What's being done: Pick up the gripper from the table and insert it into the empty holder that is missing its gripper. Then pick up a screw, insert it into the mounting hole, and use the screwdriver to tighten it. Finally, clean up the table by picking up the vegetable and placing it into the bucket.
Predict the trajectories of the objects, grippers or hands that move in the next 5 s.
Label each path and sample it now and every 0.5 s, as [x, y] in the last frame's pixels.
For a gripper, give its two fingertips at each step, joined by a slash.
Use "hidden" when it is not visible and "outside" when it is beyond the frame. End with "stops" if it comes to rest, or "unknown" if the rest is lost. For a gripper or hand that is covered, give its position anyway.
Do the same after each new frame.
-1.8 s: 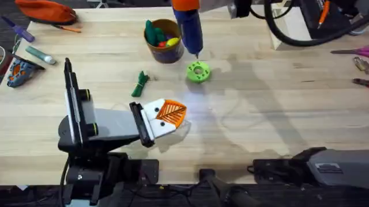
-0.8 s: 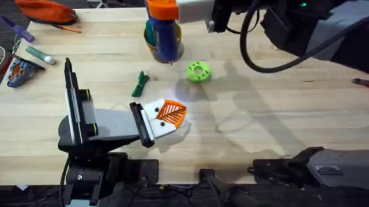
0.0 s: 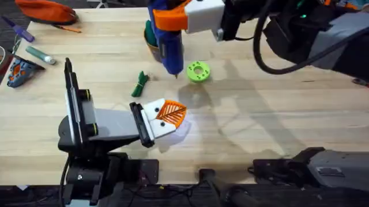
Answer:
blue electric screwdriver: [167, 26] [163, 32] [140, 37] [131, 44] [124, 51] [126, 47] [127, 47] [127, 50] [125, 55] stops
right gripper: [154, 18]/[153, 2] [152, 29]/[152, 8] [138, 59]/[134, 30] [132, 72]/[126, 41] [127, 79]/[121, 47] [126, 72]/[121, 42] [126, 68]/[121, 40] [126, 72]/[121, 43] [124, 76]/[119, 47] stops

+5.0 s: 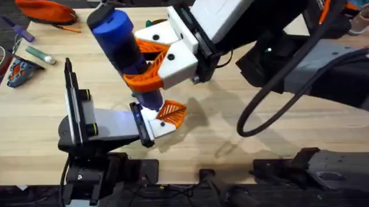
blue electric screwdriver: [123, 57] [124, 59] [121, 54] [124, 42] [154, 27] [203, 20] [244, 30] [258, 54] [254, 70] [252, 74] [250, 76]
right gripper: [123, 78]/[118, 49] [123, 79]/[118, 52] [121, 77]/[116, 47] [119, 63]/[116, 34] [143, 28]/[141, 11] [188, 14]/[190, 3] [230, 34]/[233, 19] [248, 63]/[248, 46] [246, 80]/[245, 65] [246, 86]/[240, 68] [249, 91]/[236, 60]

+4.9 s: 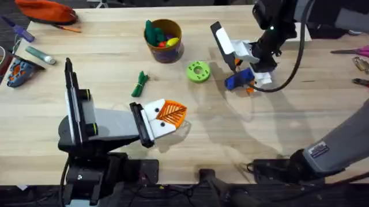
left gripper: [186, 107]/[187, 109] [186, 107]/[187, 109] [186, 107]/[187, 109] [186, 107]/[187, 109] [186, 107]/[187, 109] [183, 101]/[190, 116] [176, 90]/[193, 122] [154, 87]/[181, 113] [125, 85]/[164, 106] [118, 82]/[157, 100] [111, 79]/[150, 93]
right gripper: [249, 94]/[235, 66] [250, 75]/[244, 39] outside outside outside [262, 84]/[298, 66] stops

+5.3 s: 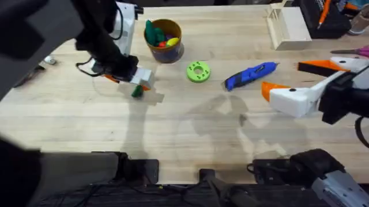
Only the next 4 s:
green toy vegetable bundle: [140, 84] [140, 84] [140, 84] [139, 84] [137, 84] [136, 43] [141, 28] [150, 31] [160, 33]
left gripper: [107, 77]/[146, 90] [115, 79]/[151, 90] [124, 83]/[151, 92] [129, 85]/[145, 91] [133, 87]/[138, 90] [132, 45]/[138, 47] [136, 29]/[144, 31] [145, 30]/[155, 34] [153, 32]/[166, 36]

